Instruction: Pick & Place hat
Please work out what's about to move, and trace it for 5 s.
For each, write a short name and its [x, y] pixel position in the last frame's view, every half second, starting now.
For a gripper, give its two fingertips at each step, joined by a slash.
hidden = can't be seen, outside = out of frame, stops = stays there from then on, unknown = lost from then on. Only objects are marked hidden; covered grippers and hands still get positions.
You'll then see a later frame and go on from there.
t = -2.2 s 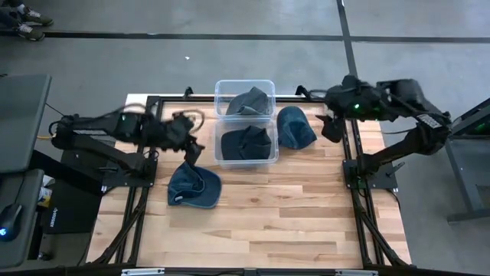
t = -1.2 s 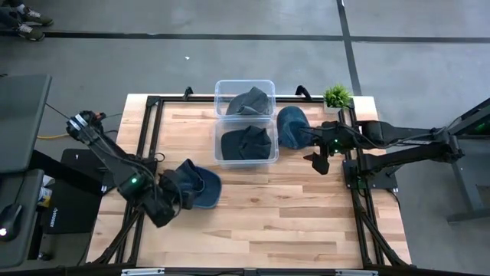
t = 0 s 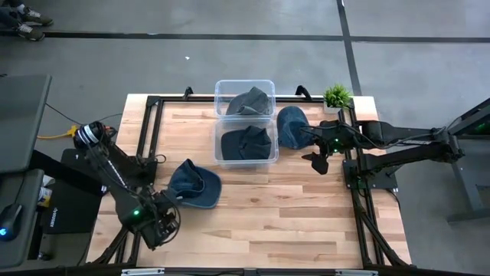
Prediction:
blue denim baseball cap: [194, 185] [194, 185] [194, 184] [196, 183] [195, 182] [189, 182] [196, 189] [210, 172] [228, 140] [247, 107] [263, 81]
robot's left gripper: [165, 204]/[172, 214] [165, 202]/[172, 212] [171, 198]/[178, 207] [182, 192]/[189, 201] [183, 193]/[187, 198] [184, 200]/[184, 201] [196, 196]/[196, 197] [201, 191]/[202, 192] [210, 156]/[210, 156] [242, 113]/[242, 113] [257, 88]/[258, 88]
robot's right gripper: [301, 157]/[304, 146] [301, 157]/[304, 146] [301, 157]/[304, 145] [301, 157]/[304, 145] [301, 157]/[304, 145] [301, 158]/[303, 147] [301, 165]/[302, 154] [302, 177]/[302, 165] [293, 173]/[293, 158] [291, 149]/[297, 133] [283, 130]/[293, 118]

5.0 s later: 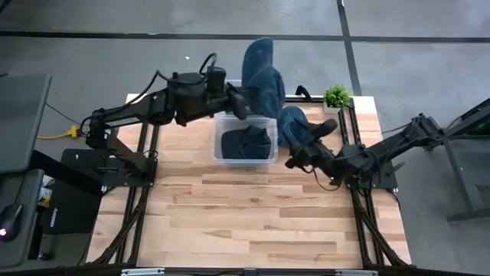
blue denim baseball cap: [263, 81] [269, 83] [270, 83] [274, 83] [275, 85] [276, 94] [288, 113] [290, 111] [287, 112] [259, 140] [240, 144]
robot's left gripper: [257, 88]/[258, 88] [265, 89]/[265, 89] [267, 91]/[268, 92] [268, 93]/[268, 94] [268, 94]/[269, 94] [265, 90]/[271, 98] [236, 63]/[247, 76] [202, 75]/[212, 88] [190, 72]/[200, 86] [182, 69]/[192, 83] [182, 76]/[191, 90]
robot's right gripper: [283, 130]/[293, 118] [281, 115]/[292, 105] [283, 103]/[296, 92] [290, 98]/[296, 93] [294, 103]/[294, 103] [295, 105]/[295, 105] [303, 100]/[303, 100] [306, 95]/[306, 95] [302, 90]/[302, 90] [261, 122]/[261, 122] [242, 130]/[242, 130]

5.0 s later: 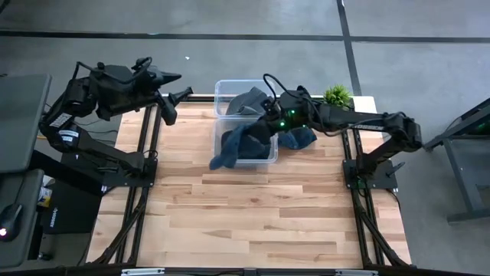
blue denim baseball cap: [240, 144] [242, 137] [243, 130] [243, 110] [245, 109] [247, 106] [250, 103] [251, 107] [253, 110] [255, 113] [253, 125]
robot's left gripper: [182, 76]/[191, 90] [204, 92]/[211, 108] [226, 111]/[229, 127] [235, 109]/[239, 125] [238, 101]/[244, 116] [233, 102]/[239, 117] [231, 102]/[238, 116] [234, 102]/[240, 113] [238, 109]/[238, 110] [237, 114]/[237, 114] [234, 122]/[234, 122]
robot's right gripper: [242, 130]/[242, 130] [246, 116]/[246, 116] [248, 110]/[248, 110] [253, 96]/[253, 96] [254, 94]/[254, 94] [252, 93]/[252, 93] [255, 87]/[255, 87] [260, 87]/[260, 87] [261, 87]/[261, 87] [259, 90]/[260, 89] [270, 97]/[272, 90]

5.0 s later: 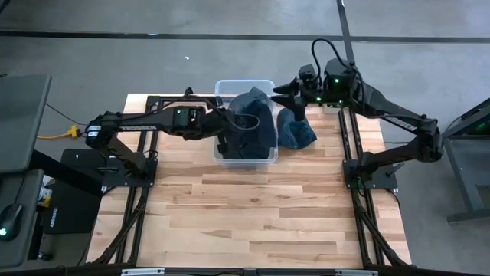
blue denim baseball cap: [253, 125] [253, 130] [253, 132] [253, 132] [253, 132] [253, 132] [254, 131] [255, 124] [242, 121] [252, 113] [269, 104]
robot's left gripper: [234, 122]/[234, 122] [235, 127]/[235, 128] [235, 127]/[235, 128] [236, 128]/[236, 129] [236, 128]/[236, 129] [236, 128]/[236, 129] [236, 125]/[236, 126] [219, 108]/[221, 117] [193, 94]/[198, 104] [194, 90]/[199, 99] [213, 89]/[217, 100]
robot's right gripper: [270, 97]/[272, 90] [275, 104]/[277, 95] [270, 113]/[272, 101] [260, 122]/[262, 110] [254, 131]/[255, 120] [257, 127]/[257, 125] [257, 124]/[257, 124] [259, 117]/[259, 117] [238, 113]/[238, 113] [244, 104]/[244, 104] [271, 89]/[271, 89]

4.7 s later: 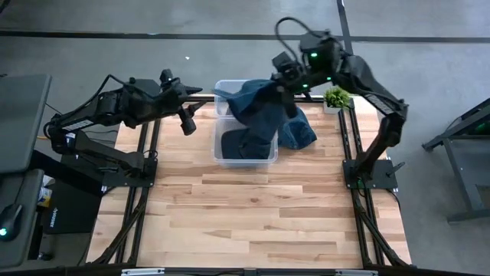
blue denim baseball cap: [257, 109] [277, 100] [281, 105] [283, 108] [285, 109] [287, 106] [284, 99] [273, 93] [262, 105] [252, 125] [251, 128]
robot's left gripper: [202, 90]/[207, 100] [217, 87]/[220, 99] [236, 92]/[237, 103] [249, 93]/[250, 105] [256, 100]/[256, 104] [256, 104]/[256, 104] [256, 102]/[256, 103] [244, 92]/[245, 93] [237, 100]/[237, 100] [231, 114]/[231, 115] [226, 124]/[226, 125]
robot's right gripper: [253, 98]/[253, 98] [282, 88]/[282, 88] [291, 93]/[291, 93] [297, 96]/[297, 96] [296, 99]/[296, 99] [293, 94]/[293, 94] [293, 97]/[288, 83] [293, 85]/[294, 68] [297, 74]/[301, 58] [300, 75]/[308, 60] [301, 73]/[309, 58]

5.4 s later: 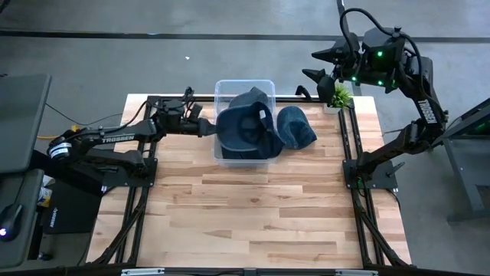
blue denim baseball cap: [250, 131] [246, 136] [243, 139] stops
robot's left gripper: [225, 129]/[225, 129] [220, 135]/[221, 135] [219, 129]/[221, 129] [212, 116]/[213, 117] [212, 115]/[212, 116] [211, 105]/[211, 109] [211, 110]/[211, 114] stops
robot's right gripper: [301, 71]/[310, 57] [297, 73]/[306, 59] [280, 89]/[287, 75] [275, 95]/[280, 84] [275, 110]/[275, 110] [268, 126]/[268, 126] [268, 133]/[268, 133] [260, 138]/[260, 138] [249, 136]/[249, 136] [241, 131]/[241, 131] [240, 126]/[240, 126]

